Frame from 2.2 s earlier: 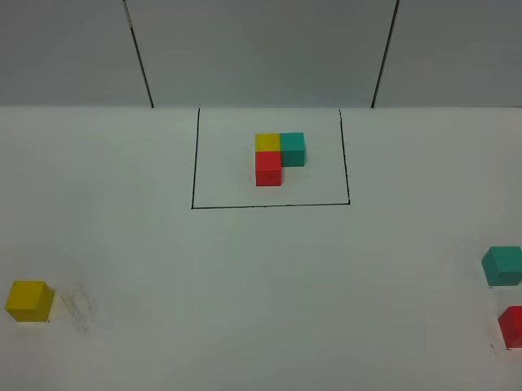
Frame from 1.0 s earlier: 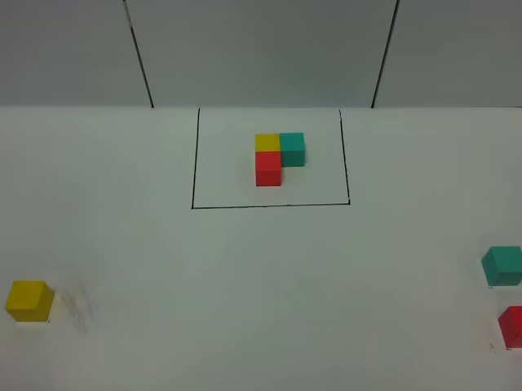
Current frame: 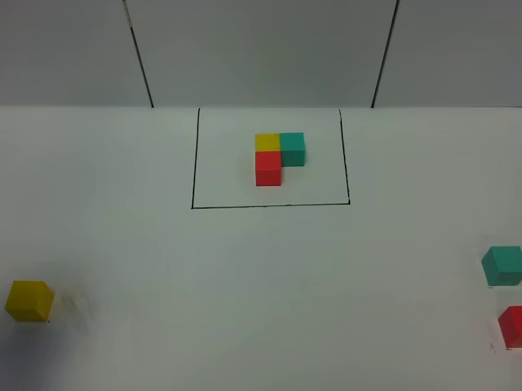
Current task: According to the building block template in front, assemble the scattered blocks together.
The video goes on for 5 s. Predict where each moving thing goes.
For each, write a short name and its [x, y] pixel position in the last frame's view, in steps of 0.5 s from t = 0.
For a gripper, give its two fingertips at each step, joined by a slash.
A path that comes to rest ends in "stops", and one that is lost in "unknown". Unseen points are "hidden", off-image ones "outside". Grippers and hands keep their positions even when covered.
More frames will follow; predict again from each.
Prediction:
yellow cube: [29, 301] [29, 301] [29, 301] [29, 301] [42, 290] [74, 261] [106, 233] [176, 245] [231, 257] [248, 260] [255, 268]
left gripper: outside outside [28, 299]/[0, 299] [42, 303]/[3, 302] [62, 291]/[19, 293] [89, 257]/[56, 266] [116, 224]/[92, 238] [179, 233]/[171, 256] [230, 244]/[231, 273] [249, 246]/[246, 277] [255, 254]/[251, 285]

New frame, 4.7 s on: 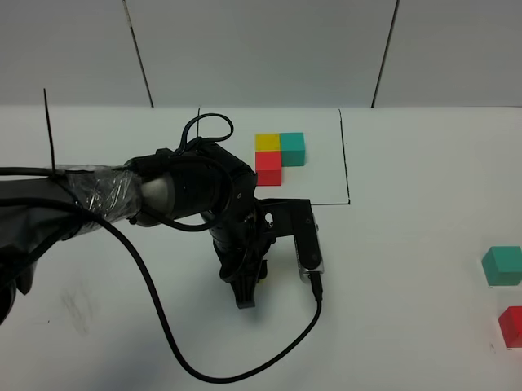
left gripper: [251, 251]/[248, 282] [258, 256]/[254, 287] [258, 257]/[254, 288] [197, 202]/[186, 236] [137, 148]/[118, 185] [88, 104]/[64, 143] outside outside outside outside outside

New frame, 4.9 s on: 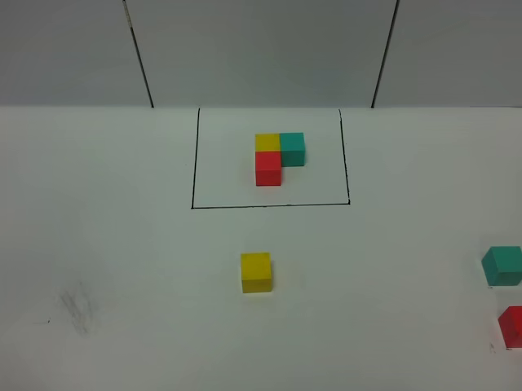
right gripper: outside outside outside outside outside outside outside [515, 232]/[520, 232] [488, 255]/[520, 255] [472, 268]/[520, 267] [475, 266]/[515, 256]

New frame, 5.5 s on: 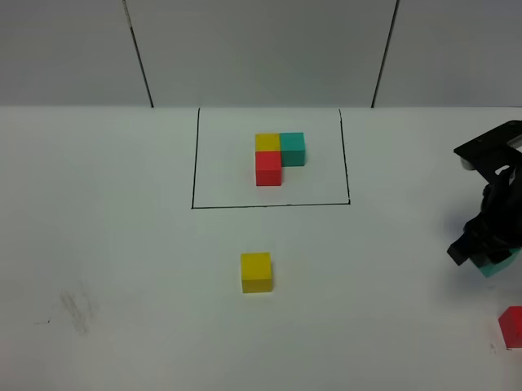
teal cube: [494, 255] [433, 259] [376, 259] [326, 254] [299, 261] [292, 264] [290, 265] [294, 263] [292, 268] [288, 270] [286, 271]
right gripper: [480, 263]/[507, 244] [429, 272]/[439, 246] [378, 275]/[377, 245] [329, 268]/[325, 240] [303, 275]/[298, 247] [297, 278]/[290, 250] [294, 279]/[289, 251] [296, 278]/[294, 249] [295, 283]/[292, 254] [292, 284]/[289, 256] [289, 286]/[287, 257]

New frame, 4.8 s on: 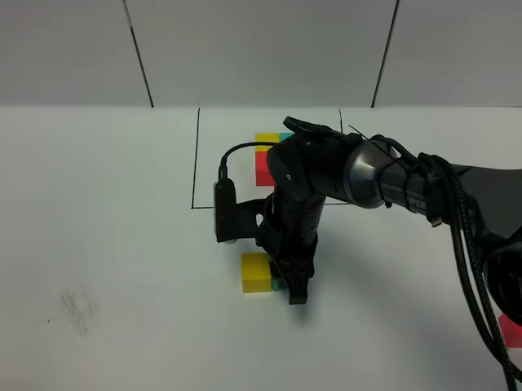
red cube: [519, 327] [519, 327] [519, 327] [519, 327] [519, 327] [519, 327] [519, 327] [519, 327] [517, 327] [514, 334] [473, 348]
right gripper: [290, 285]/[287, 257] [289, 287]/[286, 258] [285, 294]/[285, 252] [307, 277]/[323, 237] [398, 252]/[447, 223] [489, 294]/[520, 286] [486, 311]/[520, 305] [483, 327]/[520, 324] [489, 334]/[520, 331] [498, 338]/[520, 336] [456, 354]/[488, 352]

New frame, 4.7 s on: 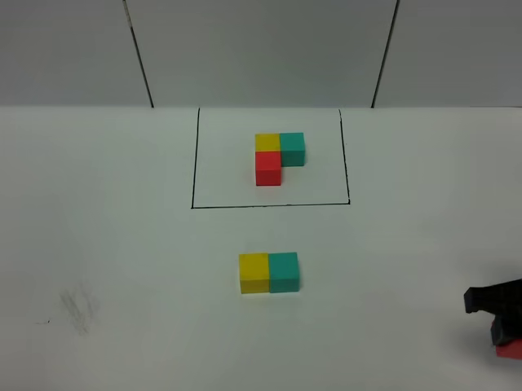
red cube: [514, 338] [450, 354] [385, 362] [326, 354] [278, 340] [240, 326] [246, 313] [252, 300] stops
right gripper: [498, 341]/[520, 340] [433, 361]/[470, 359] [366, 370]/[410, 366] [304, 360]/[350, 354] [255, 346]/[302, 341] [217, 332]/[264, 328] [223, 321]/[268, 316] [229, 309]/[273, 304] [231, 304]/[275, 299] stops

